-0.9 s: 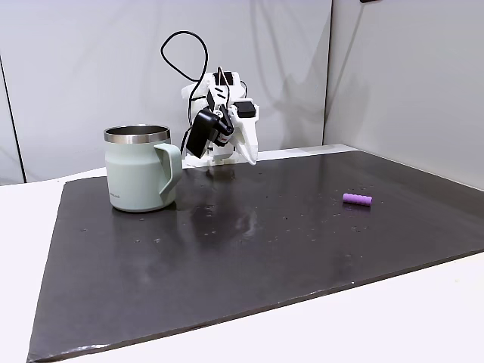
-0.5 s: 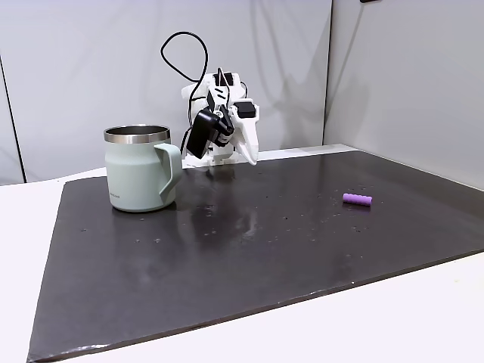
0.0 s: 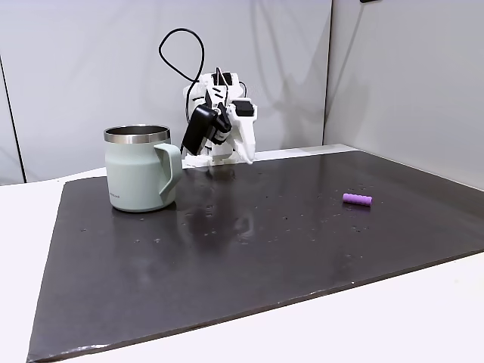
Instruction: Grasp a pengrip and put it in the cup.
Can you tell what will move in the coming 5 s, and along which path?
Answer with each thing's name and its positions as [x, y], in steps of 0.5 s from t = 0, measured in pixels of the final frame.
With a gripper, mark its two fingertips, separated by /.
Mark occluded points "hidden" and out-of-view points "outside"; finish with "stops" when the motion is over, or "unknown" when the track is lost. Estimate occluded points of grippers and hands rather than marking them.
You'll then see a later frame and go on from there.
purple pen grip: [357, 200] [357, 200] [357, 200] [357, 200] [357, 200] [357, 200] [356, 200] [356, 201] [328, 168] [283, 113] [220, 87]
white robot gripper: [250, 163]/[252, 163] [258, 126]/[261, 123] [295, 148]/[300, 146] [320, 168]/[327, 165] [339, 176]/[349, 173] [349, 189]/[356, 185] [353, 198]/[358, 193] [353, 204]/[356, 198] [325, 174]/[330, 168] [279, 118]/[289, 114] [216, 92]/[226, 88]

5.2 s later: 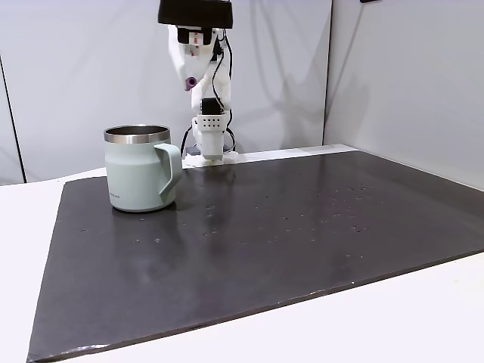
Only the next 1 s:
purple pen grip: [190, 83] [143, 88] [137, 103]
white robot gripper: [186, 89]/[196, 85] [138, 95]/[148, 91] [134, 106]/[144, 105]

